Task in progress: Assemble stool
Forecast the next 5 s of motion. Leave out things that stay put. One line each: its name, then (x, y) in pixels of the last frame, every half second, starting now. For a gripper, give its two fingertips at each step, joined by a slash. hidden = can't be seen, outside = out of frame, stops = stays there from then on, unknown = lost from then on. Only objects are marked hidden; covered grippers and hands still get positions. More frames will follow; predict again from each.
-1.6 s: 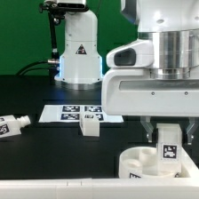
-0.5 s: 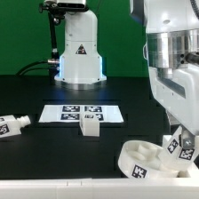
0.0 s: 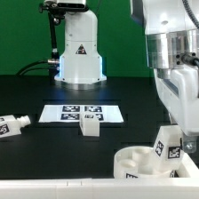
white round stool seat: (145, 165) (145, 165) (145, 165) (145, 165) (145, 165) (145, 165) (146, 165) (150, 164) stops
white stool leg with tags: (170, 150) (170, 150) (170, 150) (170, 150) (170, 150) (170, 150) (170, 150) (170, 150) (169, 149) (166, 149) (155, 150)
gripper: (180, 138)/(185, 146) (166, 127)/(197, 137) (160, 127)/outside (155, 127)/(197, 124) (168, 131)/(189, 121) (172, 139)/(173, 126) (177, 151)/(163, 135) (170, 147)/(167, 139) (162, 142)/(174, 138) (154, 140)/(175, 139) (146, 141)/(169, 144)

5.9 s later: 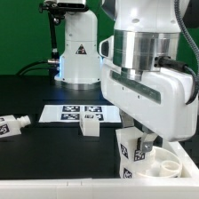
gripper: (130, 139)/(142, 148) (122, 122)/(145, 135) (122, 109)/(148, 121) (109, 107)/(144, 115) (100, 112)/(139, 115) (88, 116)/(123, 115) (83, 113)/(115, 111) (82, 114)/(113, 113) (75, 116)/(105, 117) (75, 122)/(104, 124) (81, 123)/(98, 124)

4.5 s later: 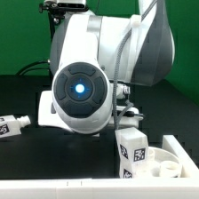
white stool leg with tags: (89, 124) (89, 123) (103, 106) (121, 96) (144, 92) (173, 97) (172, 105) (176, 117) (179, 129) (179, 139) (181, 141)
gripper: (75, 122)/(104, 124) (81, 123)/(98, 124) (96, 96)/(112, 96) (104, 98)/(121, 98) (124, 90)/(142, 90) (164, 92)/(182, 93) (162, 99)/(179, 99) (173, 102)/(188, 103) (172, 125)/(187, 126) (173, 132)/(187, 132) (176, 134)/(190, 134)

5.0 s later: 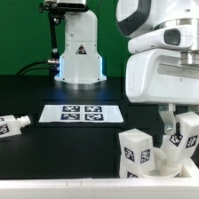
white round stool seat: (151, 165) (151, 165) (148, 166) (148, 166) (148, 166) (148, 166) (148, 166) (148, 165) (148, 164) (147, 161) (148, 162)
white stool leg with tags: (137, 153) (136, 153) (134, 152) (133, 152) (133, 152) (133, 152) (133, 152) (132, 151) (132, 148) (129, 142) (128, 143)
white stool leg with tags: (181, 141) (180, 141) (177, 144) (177, 146) (177, 148) (177, 148) (177, 148) (177, 148) (177, 148) (173, 147) (168, 149)
gripper: (176, 134)/(190, 134) (176, 135)/(189, 135) (170, 138)/(183, 138) (169, 140)/(185, 140) (162, 128)/(194, 127) (165, 127)/(197, 125) (178, 133)/(191, 122) (176, 143)/(189, 131) (177, 139)/(188, 135) (163, 135)/(183, 136) (158, 136)/(180, 142)

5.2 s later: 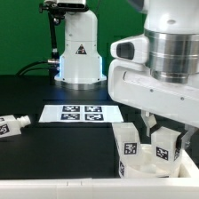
gripper: (157, 138)/(177, 145) (160, 138)/(175, 148) (163, 137)/(166, 146) (168, 136)/(162, 143) (170, 124)/(172, 138) (162, 115)/(188, 124) (156, 118)/(197, 121) (156, 125)/(197, 123) (152, 137)/(193, 134) (152, 141)/(187, 140) (157, 140)/(180, 142)

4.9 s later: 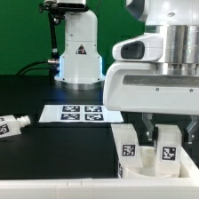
white stool leg with tags: (127, 147) (129, 147) (131, 144) (131, 143) (129, 146) (126, 148) (126, 148) (126, 148) (126, 148) (127, 147) (130, 146)
white stool leg with tags: (168, 151) (172, 152) (177, 153) (178, 154) (175, 154) (173, 154) (173, 154) (173, 154) (173, 154) (173, 154) (175, 152)
gripper: (158, 140)/(181, 141) (161, 138)/(178, 144) (168, 137)/(176, 144) (178, 138)/(174, 144) (174, 123)/(191, 134) (166, 124)/outside (163, 127)/outside (168, 131)/outside (175, 138)/(191, 128) (173, 153)/(178, 140) (167, 147)/(177, 142)

